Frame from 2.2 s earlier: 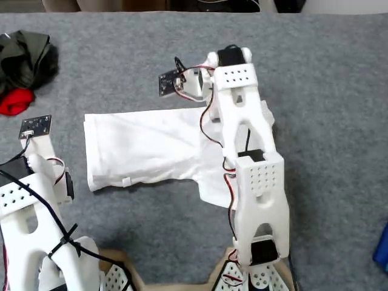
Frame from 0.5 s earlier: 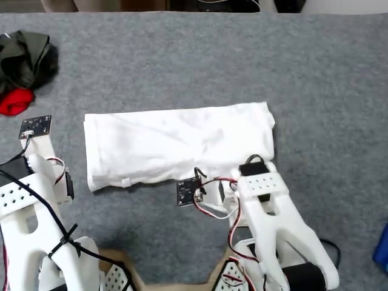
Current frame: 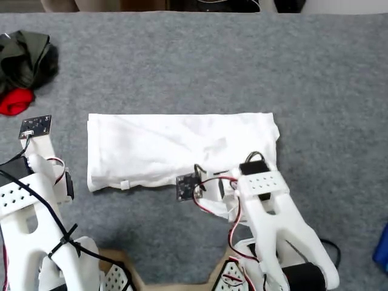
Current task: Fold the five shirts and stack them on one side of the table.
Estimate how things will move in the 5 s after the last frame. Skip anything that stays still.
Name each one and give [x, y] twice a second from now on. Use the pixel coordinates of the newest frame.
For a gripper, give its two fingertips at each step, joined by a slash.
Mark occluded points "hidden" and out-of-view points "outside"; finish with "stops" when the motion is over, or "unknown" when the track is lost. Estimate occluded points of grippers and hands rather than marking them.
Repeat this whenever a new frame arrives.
white shirt: [187, 157] [185, 155] [180, 147] stops
left gripper: [53, 189]/[59, 188] [54, 190]/[60, 189] [54, 190]/[60, 189] [54, 191]/[60, 190] [55, 191]/[61, 190] [55, 191]/[61, 190] [55, 191]/[61, 190] [55, 191]/[61, 190] [55, 191]/[61, 190] [78, 161]/[84, 161] [93, 162]/[99, 162]
right gripper: [237, 215]/[236, 219] [244, 176]/[242, 181] [241, 129]/[239, 133] [250, 125]/[248, 132] [258, 123]/[255, 131] [258, 132]/[256, 140] [233, 166]/[232, 171] [218, 147]/[217, 152] [212, 148]/[211, 153] [234, 123]/[232, 128] [246, 128]/[243, 133]

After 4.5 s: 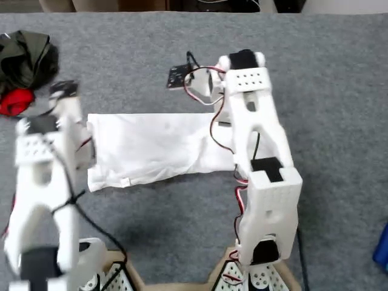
white shirt: [179, 145] [180, 146] [180, 147] [181, 149] [180, 150] [180, 150] [180, 150] [172, 147] [163, 141] [180, 141] [194, 141]
left gripper: [78, 161]/[84, 161] [93, 162]/[99, 162] [108, 162]/[115, 163] [101, 156]/[107, 157] [72, 154]/[96, 153] [79, 161]/[108, 156] [89, 165]/[108, 164] [90, 150]/[96, 152] [88, 127]/[94, 129] [148, 121]/[154, 123] [199, 127]/[205, 130]
right gripper: [234, 123]/[232, 128] [246, 128]/[243, 133] [258, 134]/[255, 138] [271, 119]/[267, 123] [274, 114]/[270, 118] [274, 114]/[270, 118] [278, 113]/[273, 116] [304, 106]/[300, 110] [337, 101]/[333, 105] [350, 100]/[346, 104] [354, 100]/[350, 104]

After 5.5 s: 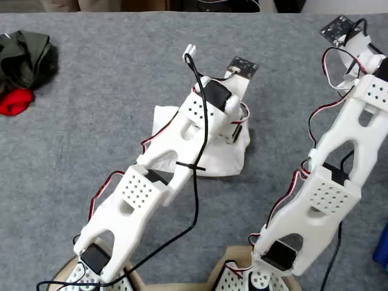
left gripper: [222, 137]/[228, 139] [189, 119]/[206, 123] [181, 126]/[193, 128] [199, 150]/[205, 153] [208, 162]/[214, 165] [200, 150]/[207, 153] [203, 151]/[209, 154] [217, 171]/[223, 174] [198, 160]/[204, 162] [144, 121]/[151, 122] [127, 151]/[134, 152]
right gripper: [355, 101]/[350, 104] [348, 100]/[344, 104] [344, 100]/[340, 104] [344, 100]/[340, 104] [344, 100]/[340, 104] [345, 100]/[341, 104] [345, 100]/[341, 104] [345, 100]/[340, 104] [324, 99]/[320, 103] [276, 102]/[269, 105] [246, 119]/[231, 122]

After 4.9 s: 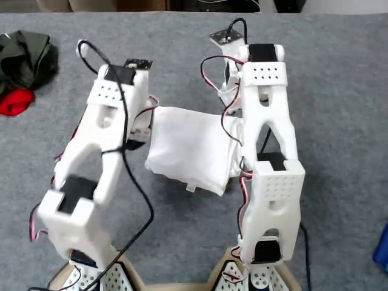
white shirt: [197, 149] [197, 149] [200, 146] [209, 139] [213, 135] [215, 133] [219, 129] [223, 124] [222, 126] [221, 129] [221, 129]
left gripper: [128, 149]/[135, 150] [125, 161]/[132, 162] [124, 162]/[131, 163] [124, 162]/[131, 163] [124, 162]/[131, 163] [136, 151]/[143, 152] [157, 131]/[163, 132] [172, 114]/[178, 115] [188, 137]/[194, 139] [193, 159]/[199, 162] [190, 148]/[196, 151]
right gripper: [246, 116]/[232, 120] [247, 131]/[227, 131] [245, 128]/[235, 128] [250, 119]/[244, 119] [262, 115]/[248, 114] [264, 120]/[245, 120] [259, 126]/[242, 129] [263, 127]/[246, 132] [275, 122]/[256, 123] [290, 127]/[272, 126] [297, 133]/[279, 129]

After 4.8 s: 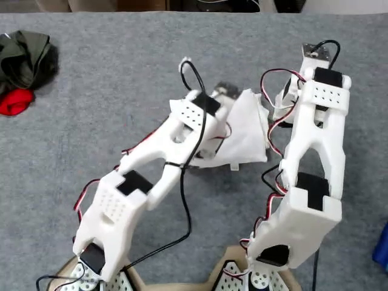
white shirt: [221, 129] [221, 129] [221, 129] [220, 128] [220, 127] [231, 127] [295, 148] [378, 207] [385, 241] [385, 249] [384, 252]
left gripper: [192, 158]/[198, 161] [187, 133]/[194, 136] [151, 147]/[158, 150] [143, 149]/[150, 152] [137, 151]/[144, 153] [137, 151]/[144, 153] [134, 153]/[141, 156] [130, 157]/[137, 159] [130, 157]/[137, 159] [130, 157]/[137, 159] [60, 129]/[70, 128]
right gripper: [297, 130]/[279, 126] [296, 138]/[279, 135] [272, 151]/[251, 144] [264, 144]/[252, 138] [258, 138]/[252, 133] [270, 139]/[265, 134] [327, 165]/[323, 160] outside outside outside outside

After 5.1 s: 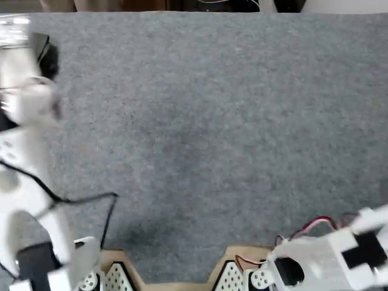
dark green shirt: [19, 62] [19, 62] [19, 62] [19, 62] [19, 62] [19, 62] [30, 70] [88, 111] [146, 151] [174, 175] [178, 181]
left gripper: [42, 122]/[53, 121] outside outside [1, 124]/[19, 107] outside [1, 128]/[7, 121] [17, 128]/[23, 125] [92, 152]/[98, 152] [167, 176]/[173, 179] [153, 152]/[179, 146] [61, 167]/[95, 152]
right gripper: outside [295, 99]/[283, 96] [278, 97]/[265, 94] [267, 98]/[254, 95] [265, 102]/[252, 99] [265, 105]/[251, 102] [270, 111]/[257, 108] [300, 123]/[286, 119] [329, 134]/[316, 131] [333, 134]/[321, 132] [249, 148]/[239, 149]

